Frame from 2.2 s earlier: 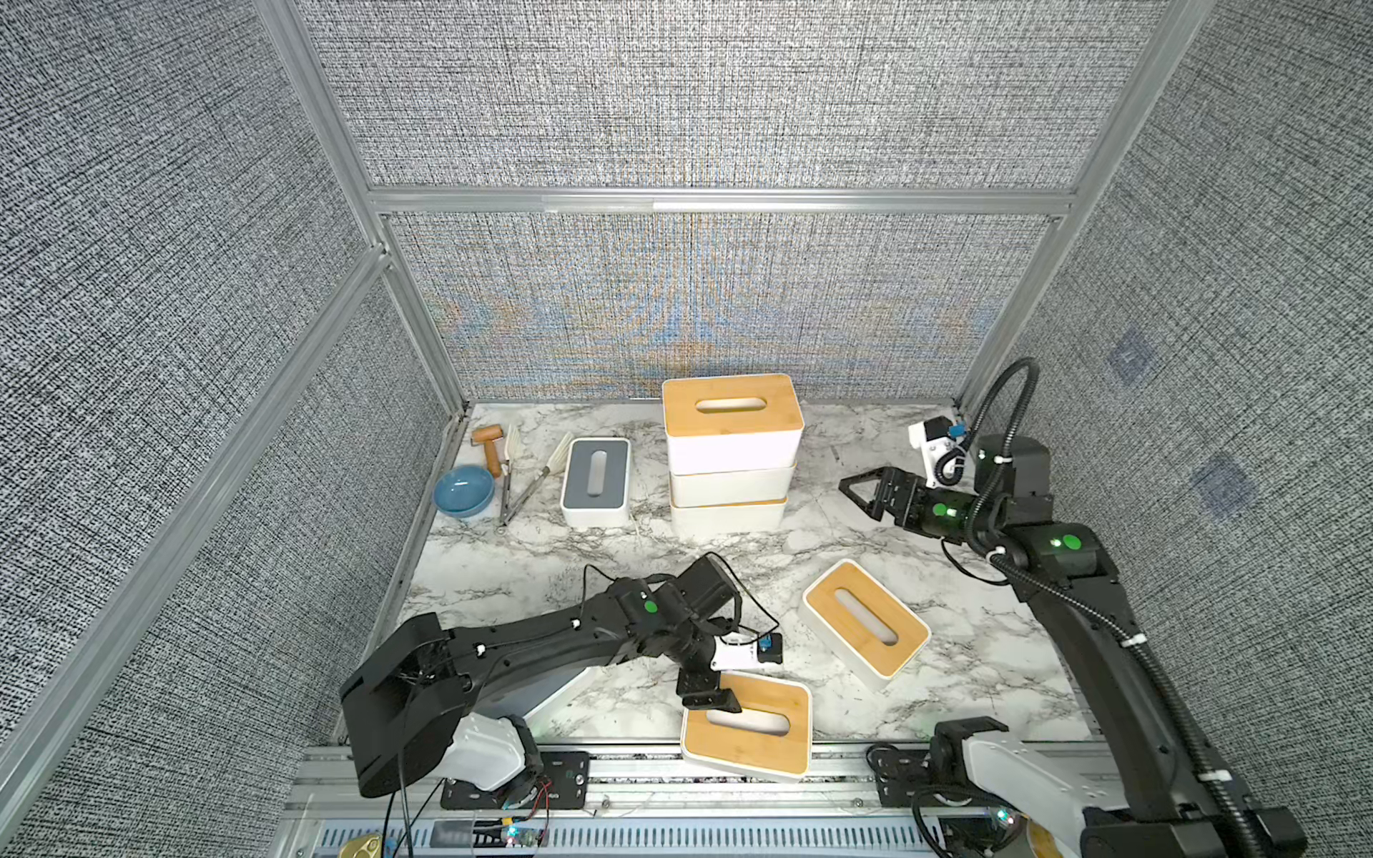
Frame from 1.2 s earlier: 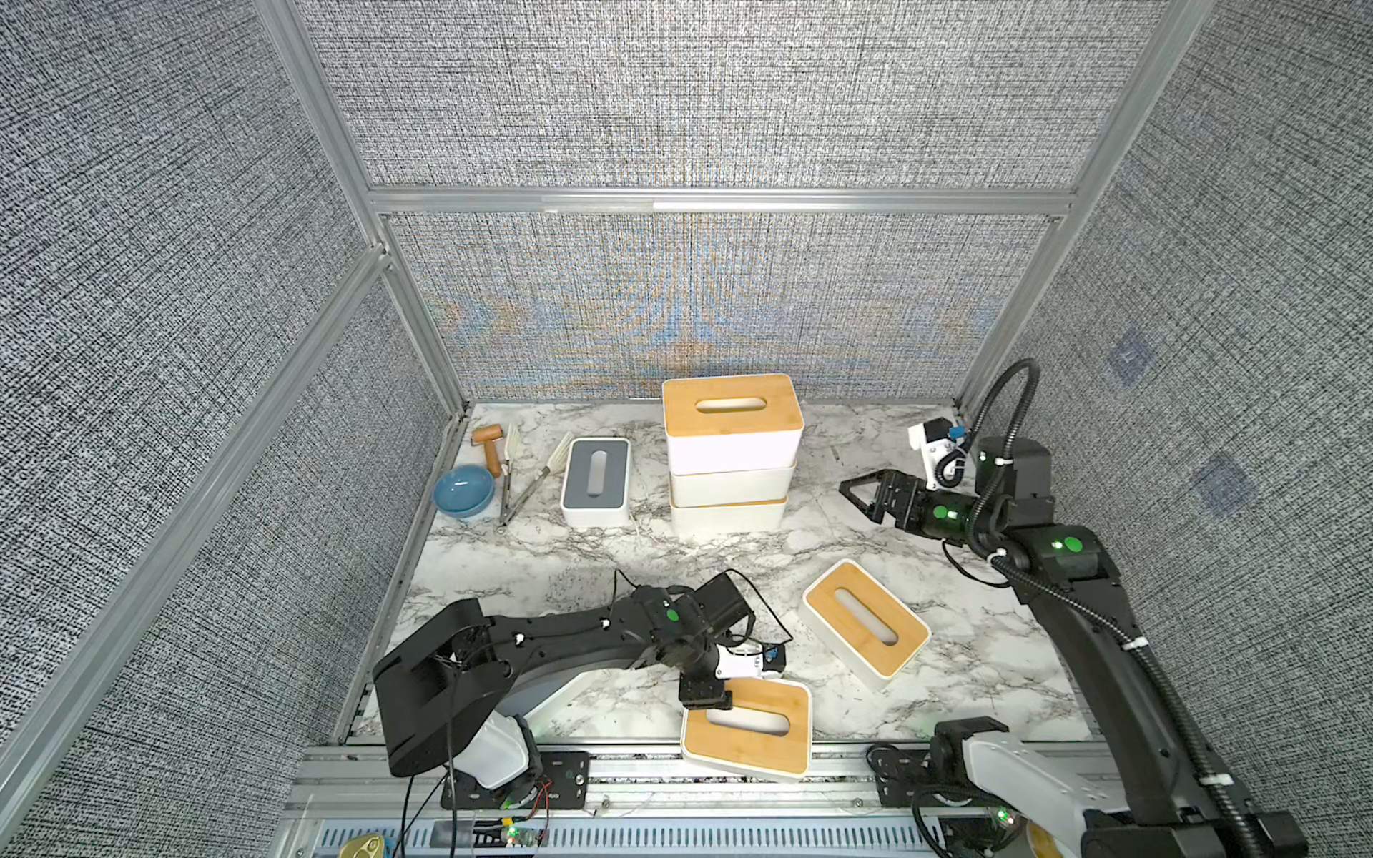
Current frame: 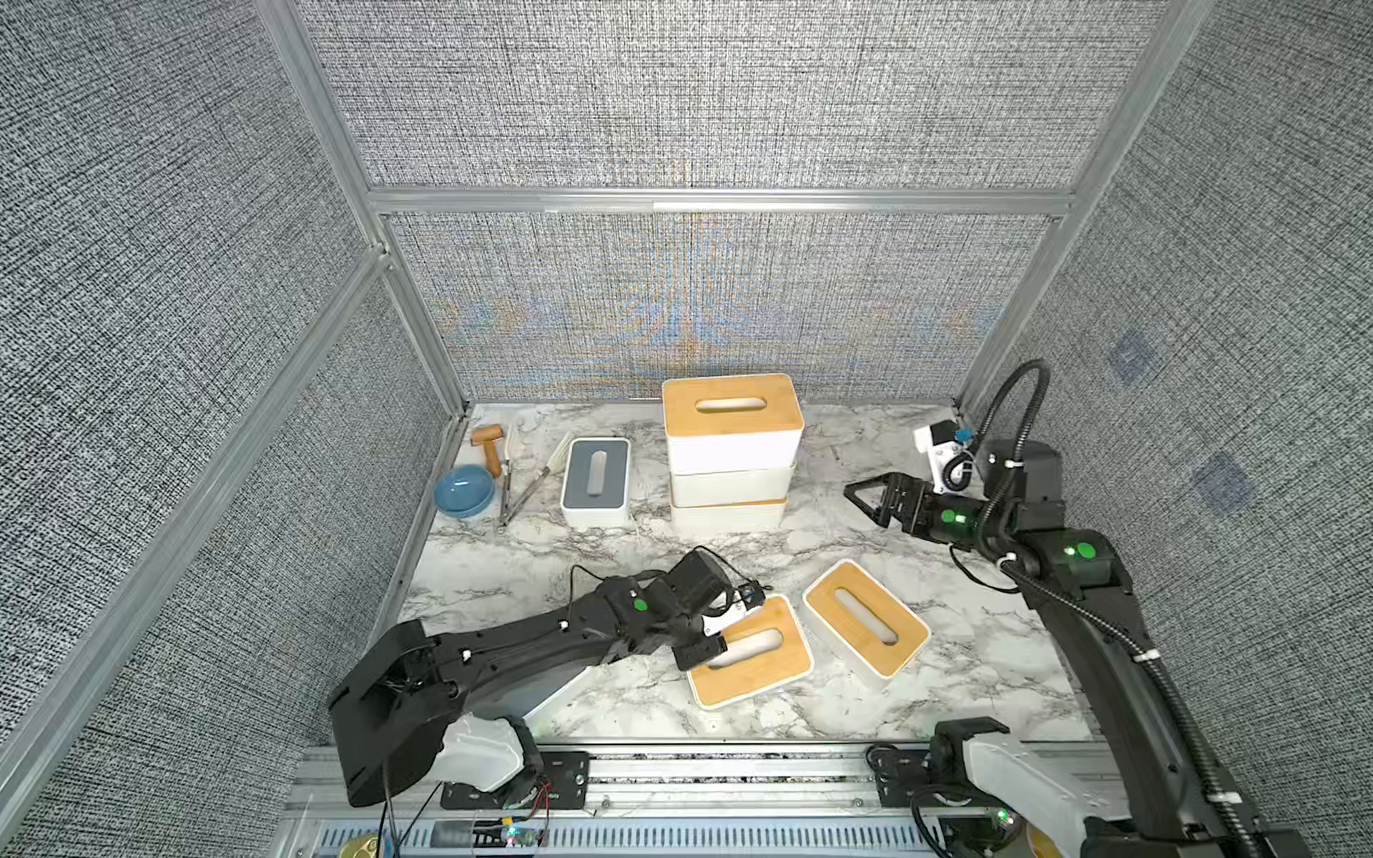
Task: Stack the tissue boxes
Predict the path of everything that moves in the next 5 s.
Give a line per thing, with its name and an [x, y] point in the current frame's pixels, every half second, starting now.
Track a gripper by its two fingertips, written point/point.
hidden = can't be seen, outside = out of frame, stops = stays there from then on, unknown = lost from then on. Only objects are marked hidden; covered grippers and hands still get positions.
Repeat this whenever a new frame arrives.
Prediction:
white tissue box with wooden lid: [749, 652] [766, 598] [781, 583] [789, 581] [789, 576] [787, 550] [785, 523] [781, 481] [770, 373] [746, 375] [739, 378]
robot's left gripper: [710, 618]/[722, 648] [718, 564]/[734, 592] [738, 549]/[753, 579] [741, 547]/[755, 578] [742, 550]/[757, 581] [741, 550]/[756, 580] [706, 523]/[745, 575] [637, 466]/[696, 511] [634, 479]/[693, 517] [637, 477]/[696, 513] [645, 476]/[702, 515]
robot's right gripper: [845, 490]/[881, 503] [830, 512]/[860, 522] [811, 541]/[837, 547] [814, 551]/[835, 557] [817, 557]/[832, 561] [815, 552]/[834, 556] [815, 546]/[834, 554] [823, 455]/[839, 467] [814, 352]/[823, 374] [790, 350]/[797, 374] [781, 354]/[788, 378]

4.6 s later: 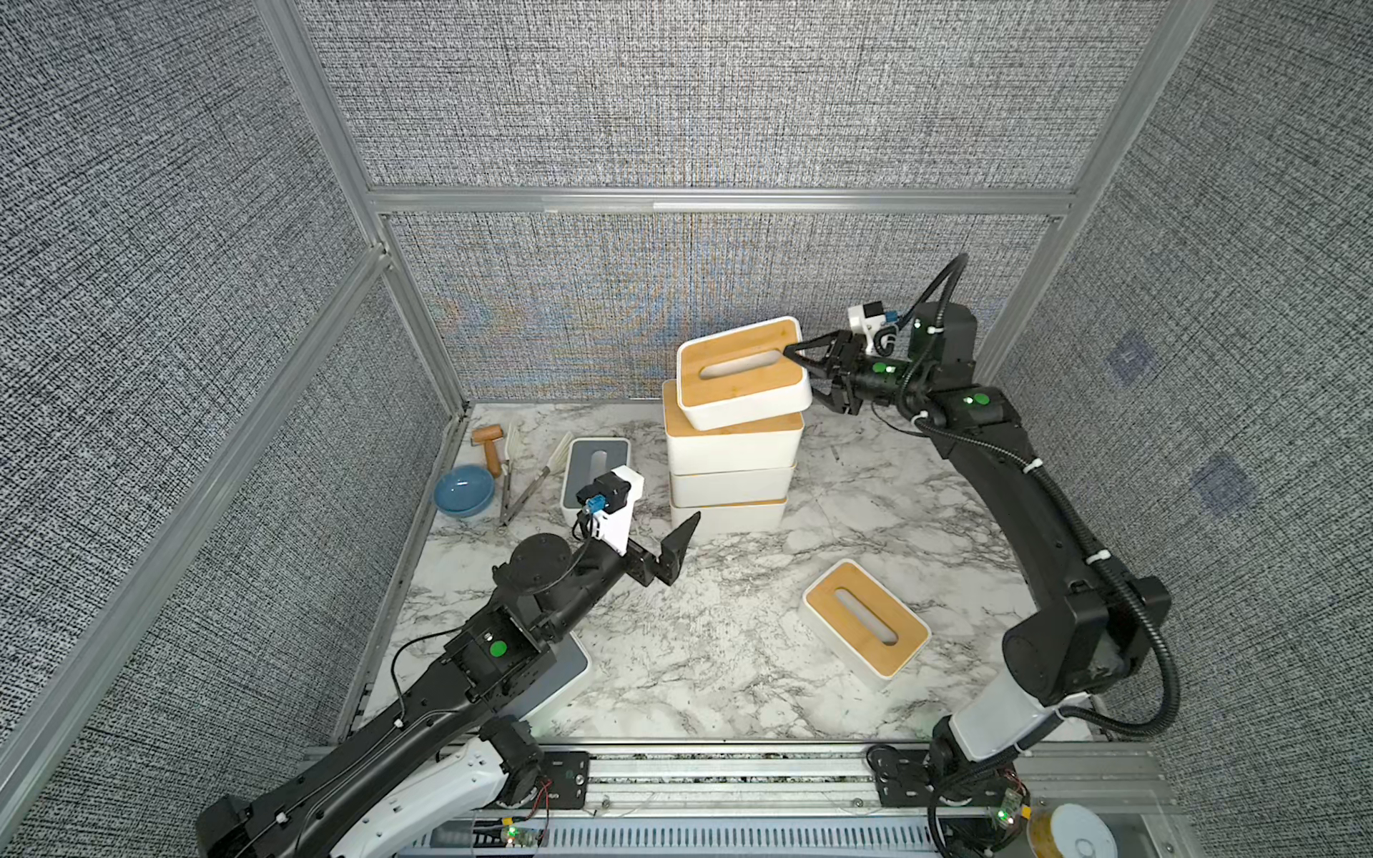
robot's left gripper: [640, 476]/[698, 514] [645, 475]/[703, 514] [643, 468]/[702, 507] [664, 438]/[723, 472] [666, 411]/[728, 442] [682, 393]/[746, 415] [662, 373]/[712, 370] [677, 387]/[716, 376] [680, 392]/[717, 381] [679, 394]/[716, 384] [663, 381]/[704, 375]

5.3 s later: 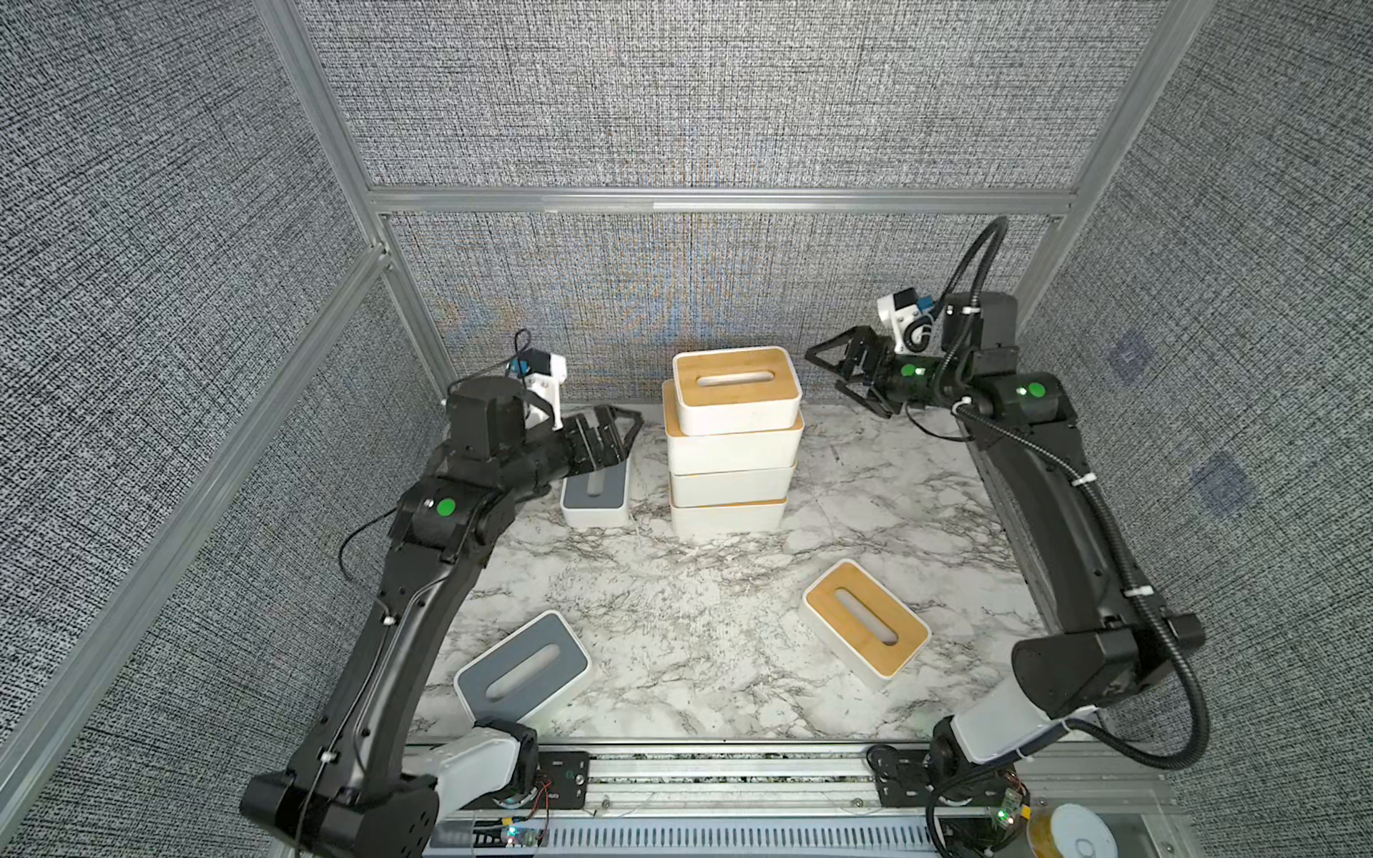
white tissue box with grey lid: [523, 669] [523, 669] [523, 669] [525, 668] [530, 665] [532, 663] [532, 663] [545, 635] [558, 607] stops
robot's left gripper: [591, 433]/[641, 420] [553, 605]/[598, 566] [552, 653]/[581, 598] [543, 659]/[567, 601] [552, 619]/[580, 566] [554, 577]/[587, 529] [547, 634]/[586, 589] [558, 623]/[594, 578] [579, 558]/[605, 513] [557, 555]/[609, 535] [551, 607]/[606, 589]
robot's right gripper: [809, 354]/[837, 383] [833, 426]/[869, 448] [838, 476]/[876, 493] [833, 479]/[871, 495] [831, 485]/[869, 501] [830, 489]/[868, 505] [827, 490]/[862, 506] [829, 495]/[866, 511] stops

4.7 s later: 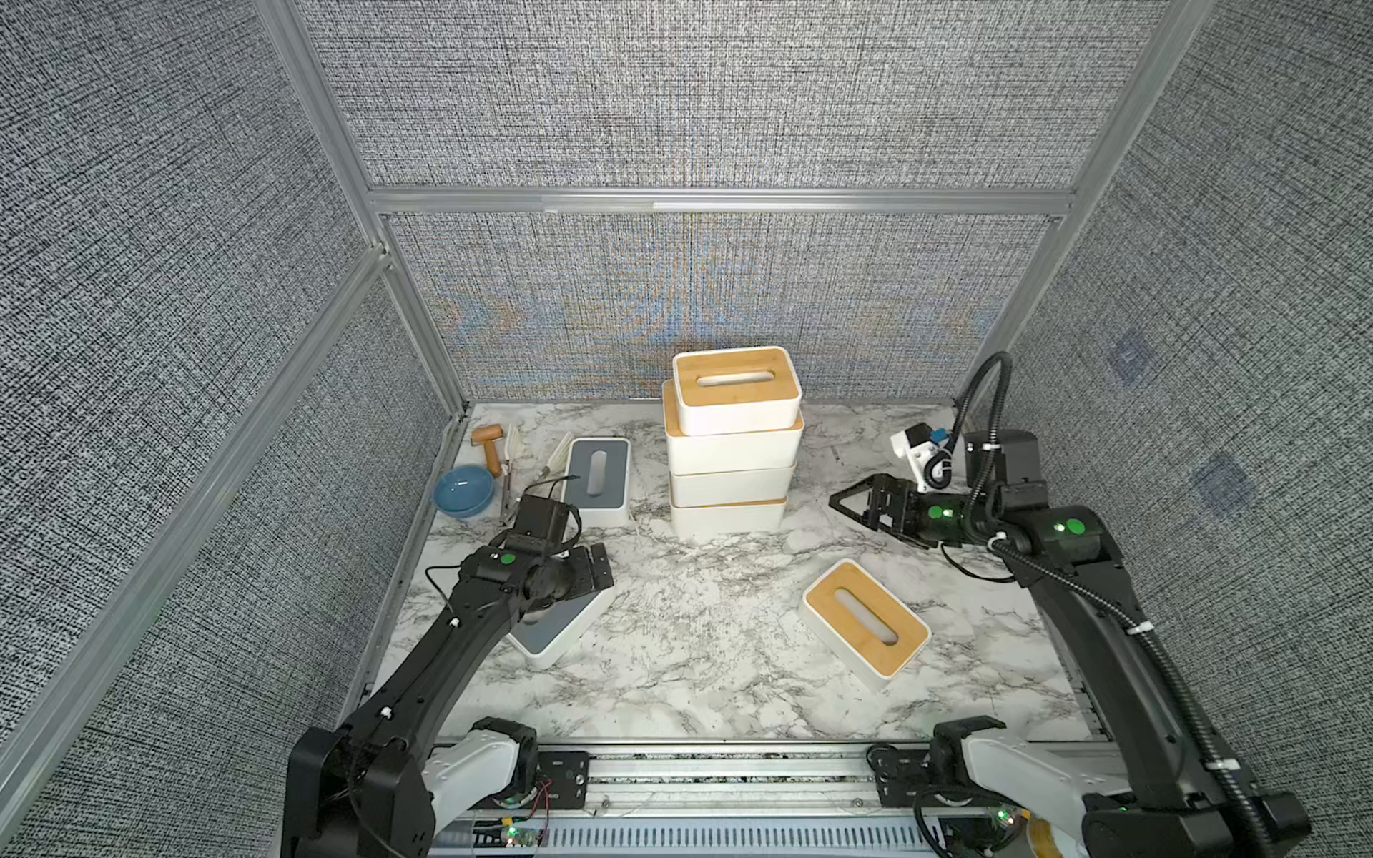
white tissue box with grey lid: [558, 607] [556, 611] [575, 624] [575, 626] [575, 630] [576, 635] [592, 612] [639, 561] [705, 541] [739, 540] [743, 541]
robot's left gripper: [555, 588]/[609, 571] [552, 610]/[606, 592] [588, 615]/[639, 597] [581, 636]/[629, 623] [581, 645]/[623, 637] [583, 646]/[615, 640] [596, 623]/[625, 619] [634, 568]/[660, 580] [688, 562]/[702, 591] [720, 561]/[730, 592] [721, 563]/[730, 594]
robot's right gripper: [830, 501]/[865, 516] [835, 506]/[869, 521] [836, 507]/[869, 522] [834, 511]/[868, 527] [832, 516]/[865, 534] [810, 547]/[839, 566] [800, 530]/[827, 551] [818, 491]/[843, 512] [826, 489]/[853, 504] [787, 513]/[816, 521] [764, 517]/[792, 524]

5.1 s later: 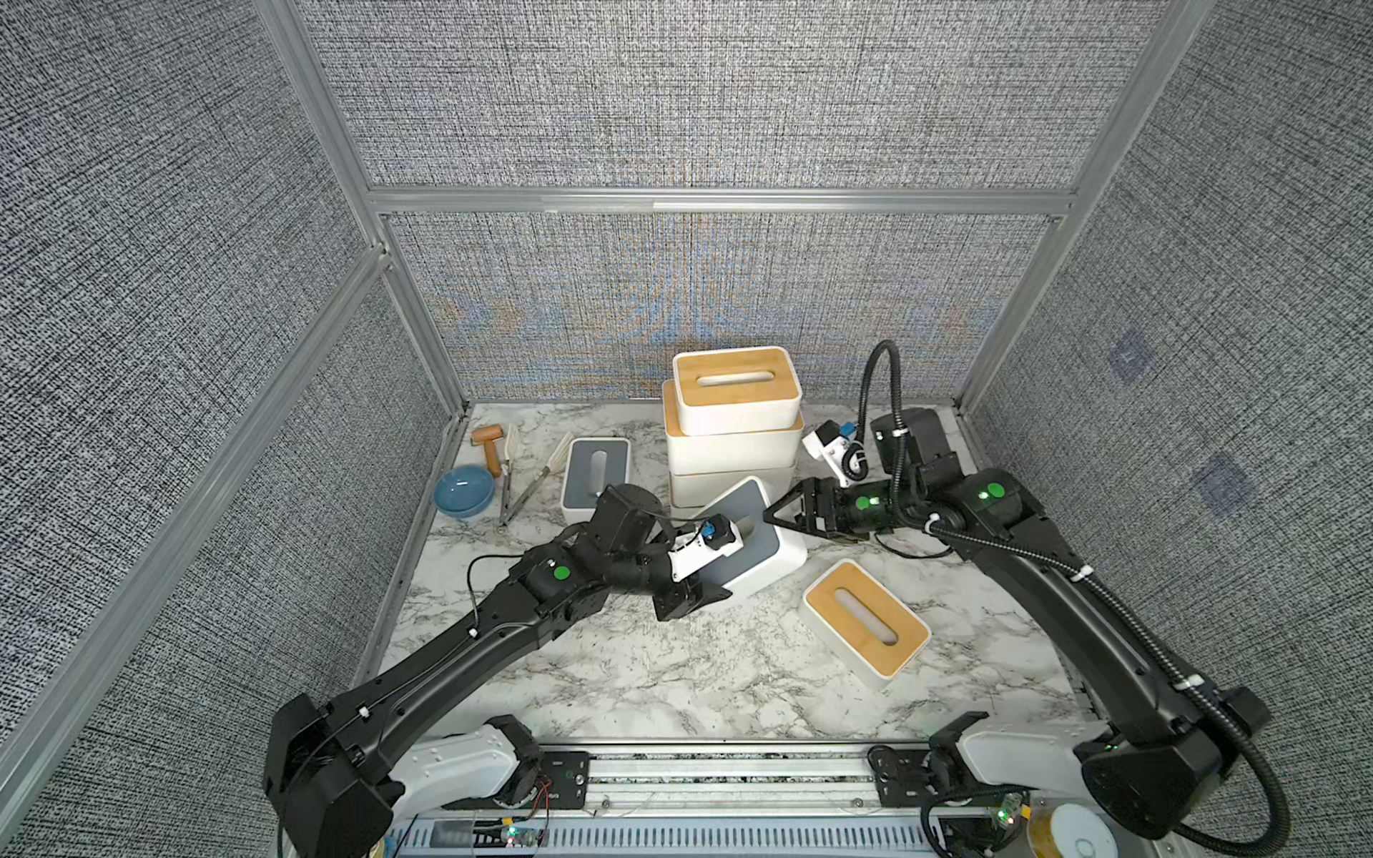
white tissue box with grey lid: [742, 541] [741, 539] [741, 536] [753, 515] [782, 433] [798, 332] [787, 334] [768, 342] [750, 347] stops
robot's left gripper: [719, 563]/[729, 594] [717, 558]/[728, 589] [717, 555]/[728, 586] [699, 523]/[728, 586] [651, 441]/[708, 494] [623, 409]/[689, 431] [643, 426]/[692, 446] stops
robot's right gripper: [764, 517]/[790, 524] [758, 521]/[784, 529] [763, 522]/[785, 529] [778, 511]/[801, 519] [827, 433]/[844, 444] [853, 322]/[858, 345] [839, 319]/[844, 343] [817, 324]/[823, 348] [798, 328]/[802, 354] [795, 330]/[800, 360] [800, 328]/[810, 365]

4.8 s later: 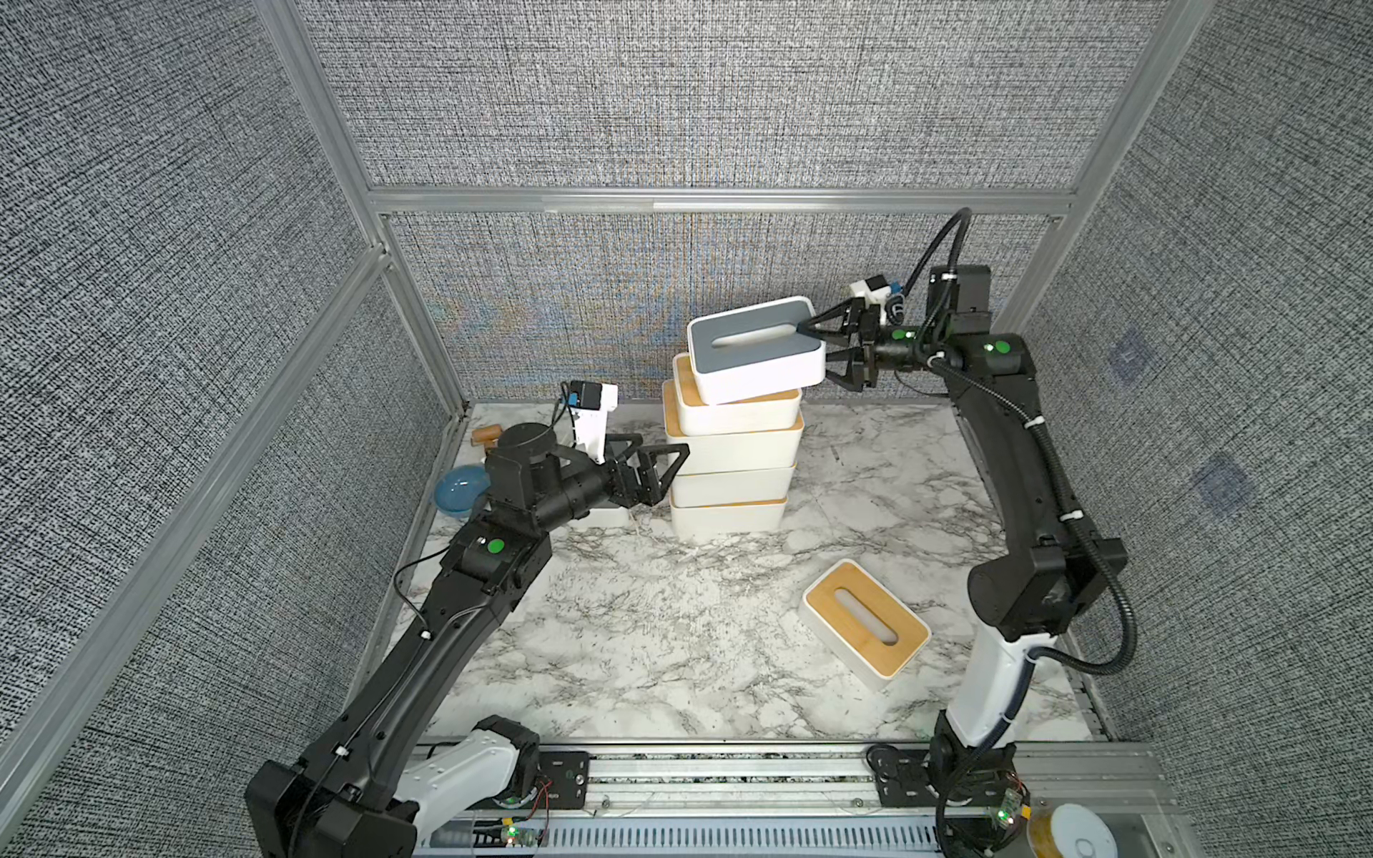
robot's left gripper: [642, 438]/[686, 449] [643, 430]/[688, 441] [645, 405]/[691, 412] [669, 370]/[711, 371] [680, 362]/[722, 360] [681, 366]/[722, 363] [682, 372]/[722, 370] [682, 372]/[722, 370] [679, 371]/[720, 369] [679, 368]/[720, 366] [671, 362]/[714, 362]

